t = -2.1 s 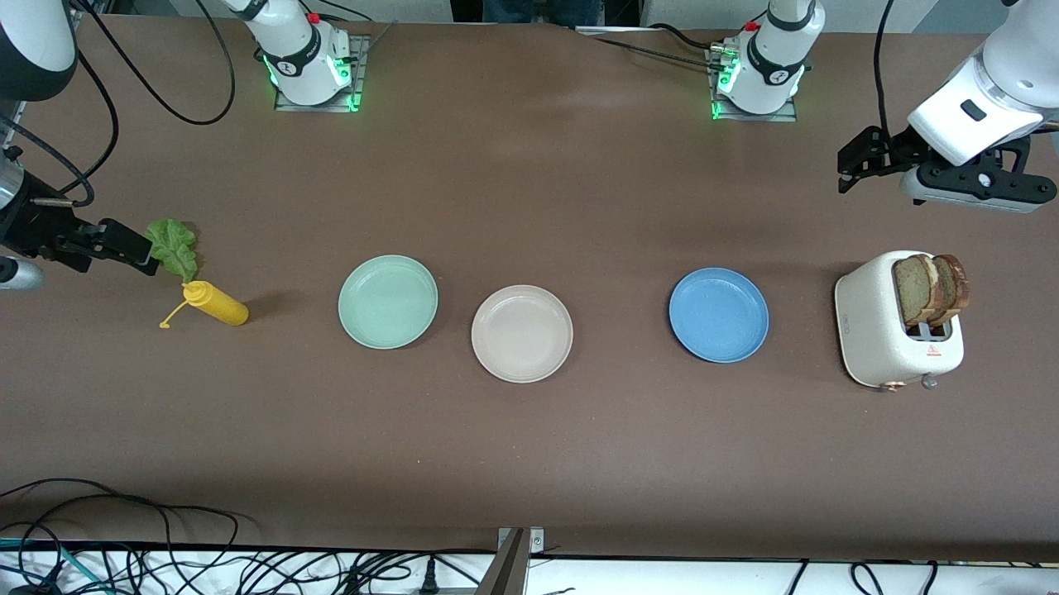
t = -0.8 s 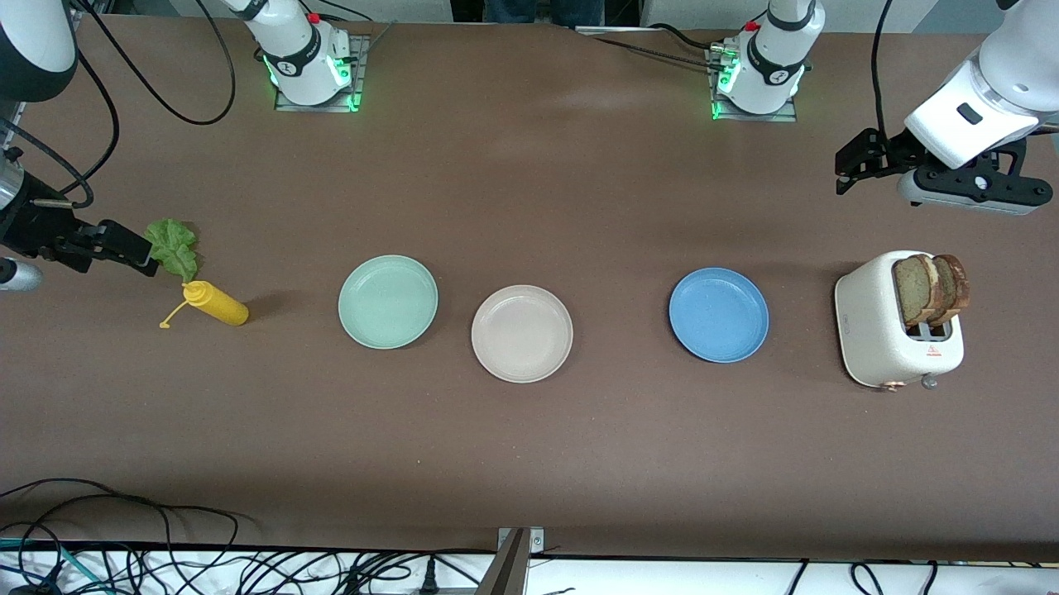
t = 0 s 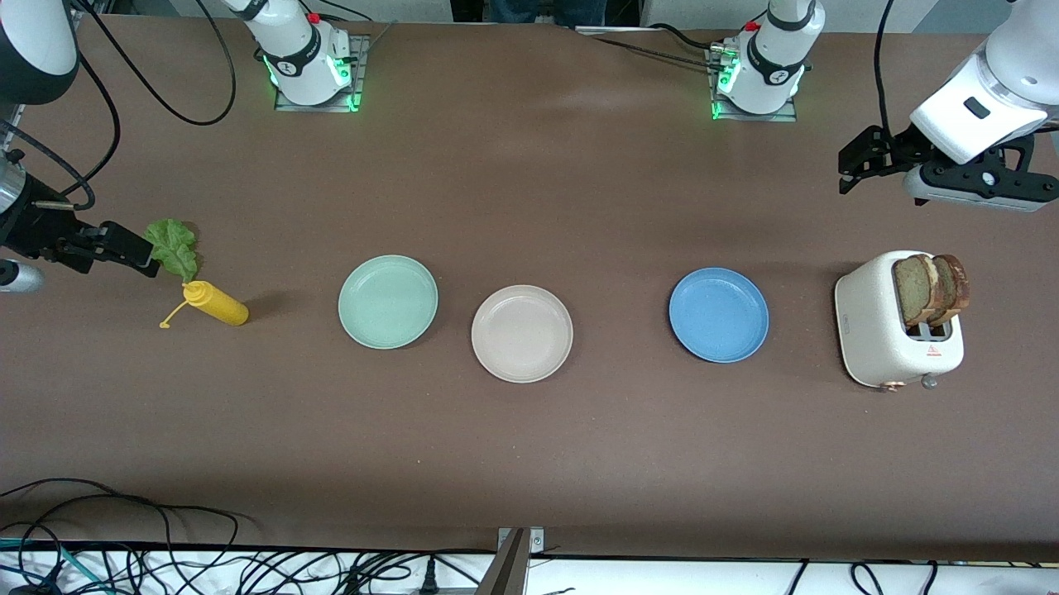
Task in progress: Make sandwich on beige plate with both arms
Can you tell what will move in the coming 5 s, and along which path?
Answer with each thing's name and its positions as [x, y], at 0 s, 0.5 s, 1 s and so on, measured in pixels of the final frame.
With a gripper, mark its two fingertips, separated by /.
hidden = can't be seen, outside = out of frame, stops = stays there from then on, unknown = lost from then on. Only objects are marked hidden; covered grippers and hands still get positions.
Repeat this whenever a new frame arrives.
robot's right gripper: [91, 267]/[152, 271] [90, 267]/[151, 271] [90, 267]/[151, 271] [90, 268]/[151, 271] [89, 268]/[150, 271] [88, 267]/[149, 271] [88, 267]/[149, 271] [88, 267]/[149, 271] [88, 267]/[149, 271] [86, 267]/[147, 272] [65, 267]/[124, 274]

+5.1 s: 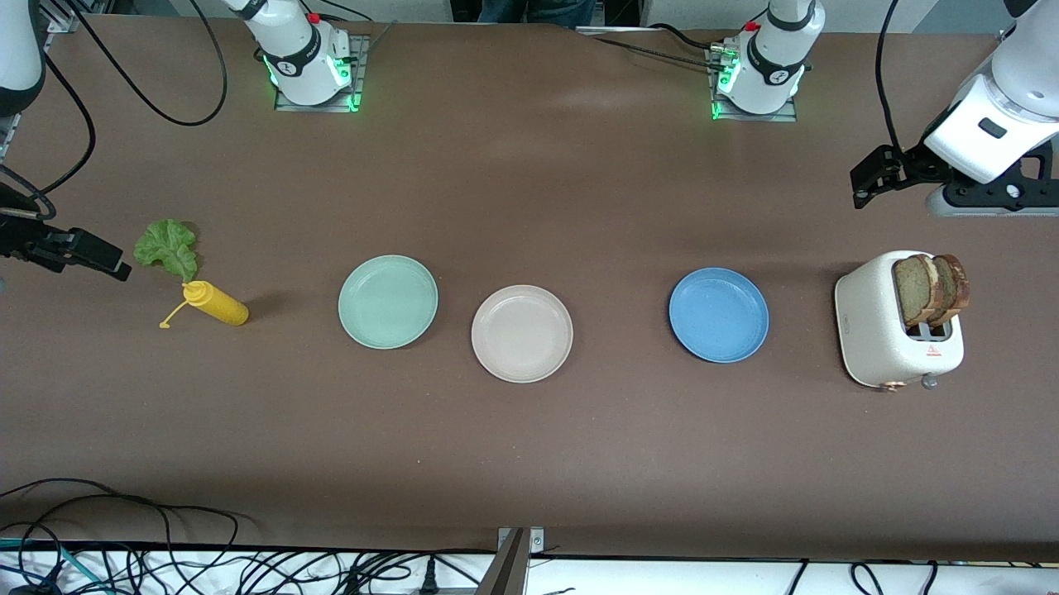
bread slice: [915, 293] [915, 293] [915, 293] [915, 293] [915, 293] [915, 293] [916, 293] [924, 287] [914, 268] [763, 250] [665, 260]
robot's left gripper: [859, 201]/[930, 201] [871, 196]/[942, 196] [930, 202]/[1001, 203] [941, 243]/[1004, 246] [917, 278]/[977, 282] [894, 284]/[950, 288] [893, 283]/[927, 285] [925, 280]/[933, 281] [941, 248]/[947, 249] [775, 241]/[780, 242] [657, 249]/[661, 250]
robot's right gripper: [65, 267]/[124, 275] [70, 267]/[129, 274] [74, 263]/[133, 270] [74, 263]/[133, 270] [74, 263]/[133, 270] [74, 262]/[133, 269] [74, 262]/[133, 269] [73, 262]/[132, 270] [73, 262]/[132, 270] [71, 264]/[129, 272] [29, 263]/[85, 270]

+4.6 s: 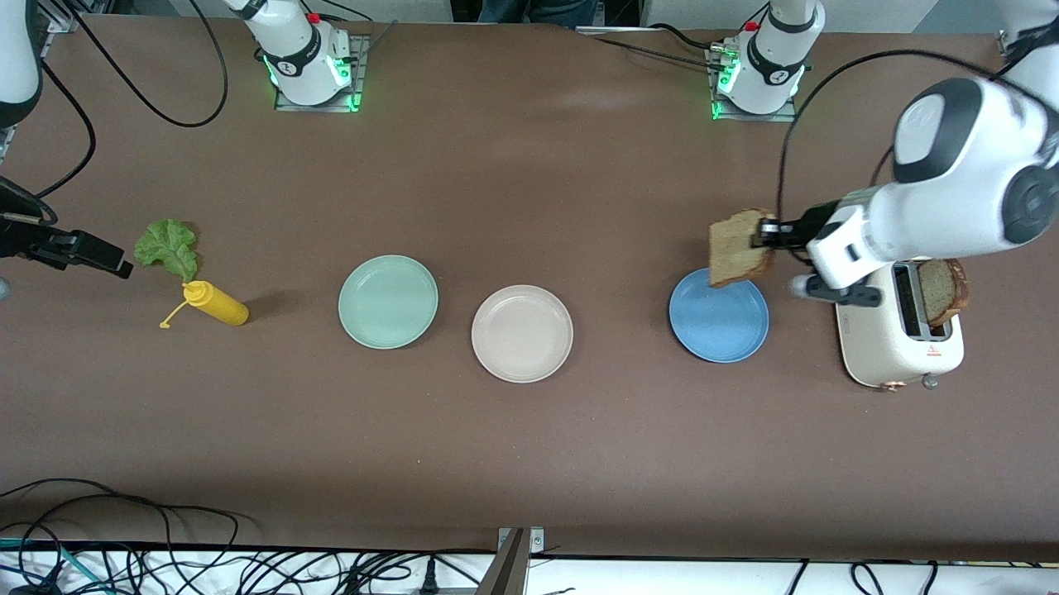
bread slice: [740, 248] [653, 262] [569, 277] [539, 303] [528, 320] [525, 327] stops
green lettuce leaf: [169, 248] [169, 248] [169, 248] [169, 248] [169, 248] [169, 248] [166, 247] [162, 249] [137, 243] [99, 231] [150, 234]
robot's left gripper: [755, 241]/[760, 242] [647, 255]/[651, 256] [581, 274]/[584, 275] [550, 300]/[553, 301] [530, 311]/[534, 312] [533, 323]/[558, 326] [568, 337]/[600, 344] [664, 313]/[706, 326] [754, 295]/[809, 307] [816, 279]/[883, 286] [835, 279]/[903, 284]
robot's right gripper: [68, 264]/[126, 272] [23, 263]/[79, 269] [49, 270]/[97, 274] [117, 276]/[160, 277] [147, 267]/[187, 264] [142, 276]/[182, 269] [153, 275]/[178, 271] [165, 274]/[166, 274] [124, 279]/[125, 279] [73, 255]/[74, 255] [134, 256]/[136, 257]

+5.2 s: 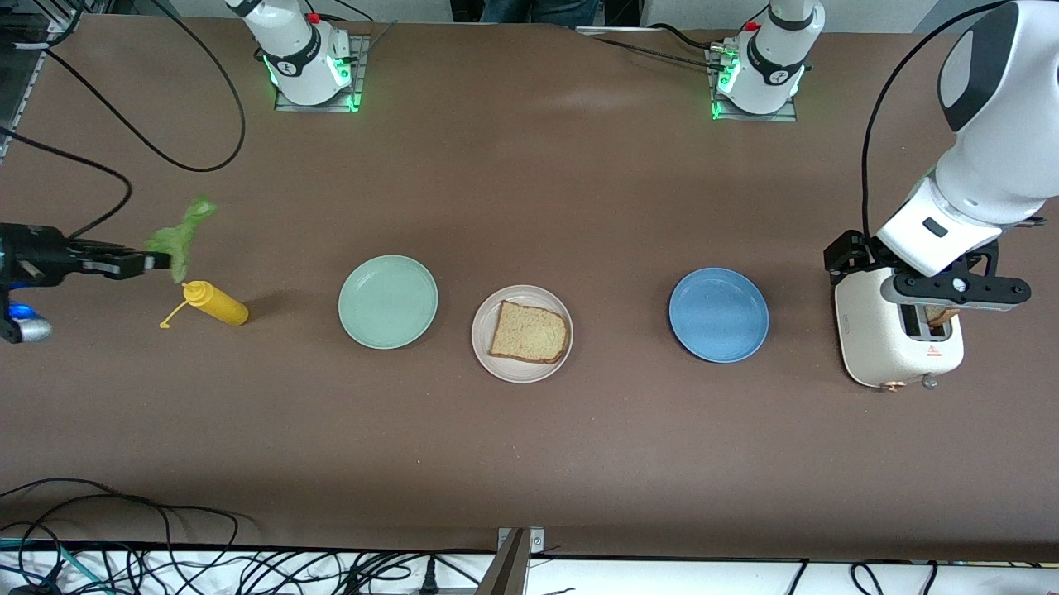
green lettuce leaf: [179, 238] [296, 274] [401, 305] [486, 322] [514, 324] [513, 328] [517, 332] [520, 335] stops
robot's left gripper: [836, 277]/[904, 282] [848, 266]/[919, 269] [846, 239]/[917, 241] [834, 218]/[904, 222] [833, 220]/[902, 223] [833, 220]/[902, 224] [835, 220]/[904, 224] stops
robot's right gripper: [171, 260]/[172, 260] [281, 297]/[281, 298] [383, 336]/[383, 337] [479, 344]/[479, 346] [488, 346]/[488, 347] [494, 341]/[495, 342] [494, 346]/[494, 348] [500, 353]/[500, 355] [500, 347]/[503, 364] [485, 344]/[492, 383] [344, 314]/[362, 360]

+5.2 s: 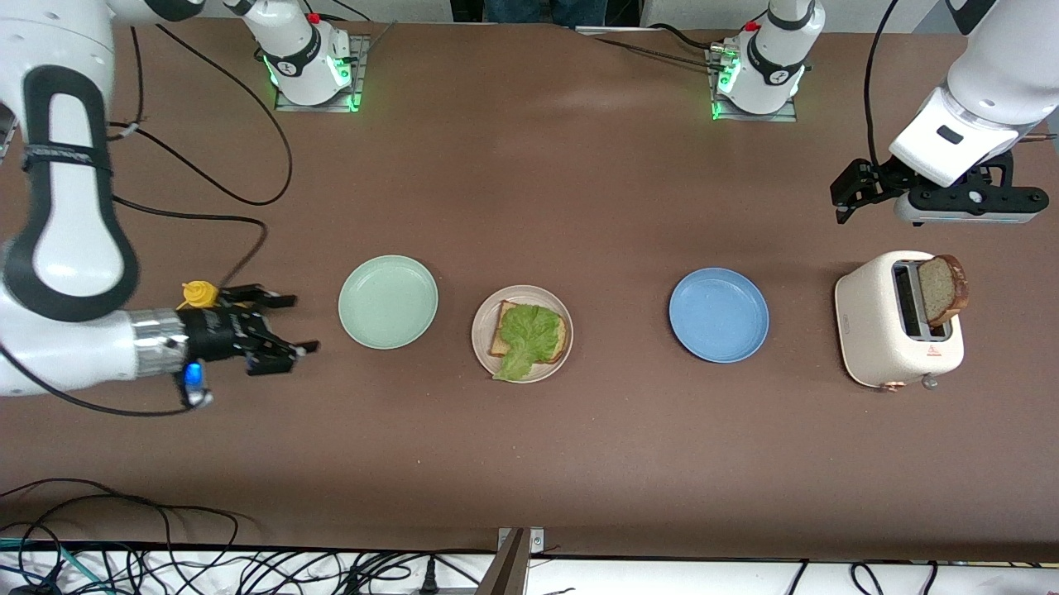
yellow mustard bottle: [215, 302] [215, 302] [215, 302] [215, 302] [215, 302] [215, 302] [215, 302] [215, 302] [215, 302] [212, 311] [215, 338]
robot's right gripper: [296, 301]/[318, 343] [174, 283]/[215, 295] [98, 299]/[144, 289] [102, 291]/[148, 268] [124, 288]/[159, 251] [150, 302]/[178, 261] [168, 310]/[193, 270] [188, 318]/[212, 279] [203, 328]/[227, 288] [221, 327]/[234, 305] [230, 351]/[237, 338]

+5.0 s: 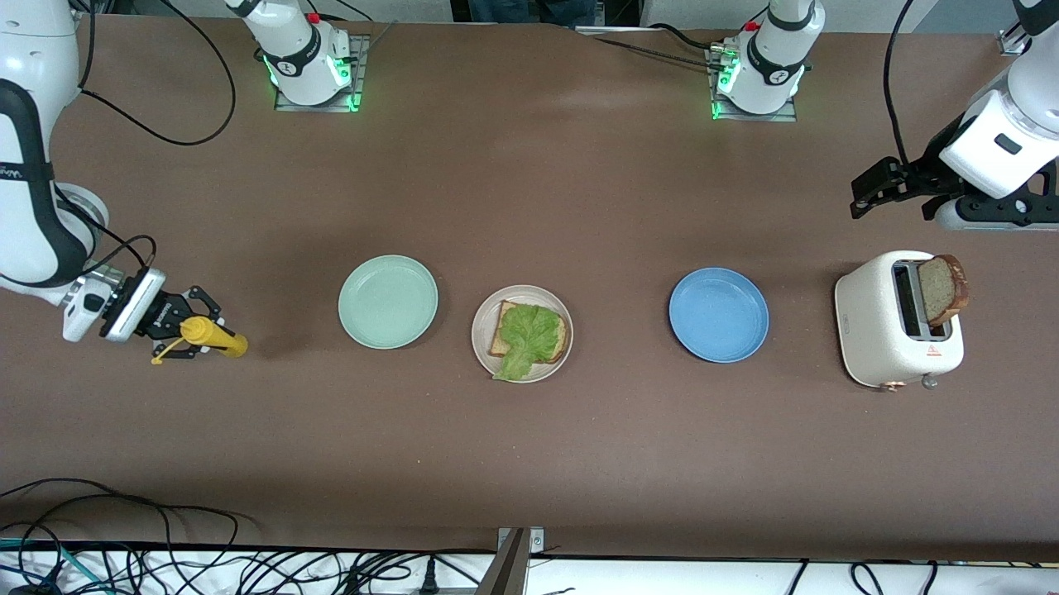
yellow mustard bottle: [212, 336] [246, 364] [288, 370] [305, 367] [335, 356] [374, 341] [406, 327] [423, 321] [380, 333] [292, 347] [212, 357]
robot's right gripper: [228, 348]/[235, 335] [261, 371]/[264, 365] [294, 376]/[297, 370] [304, 375]/[307, 369] [335, 367]/[338, 362] [377, 345]/[379, 341] [411, 329]/[411, 326] [414, 330]/[414, 327] [385, 343]/[386, 338] [276, 351]/[280, 345] [220, 355]/[224, 349]

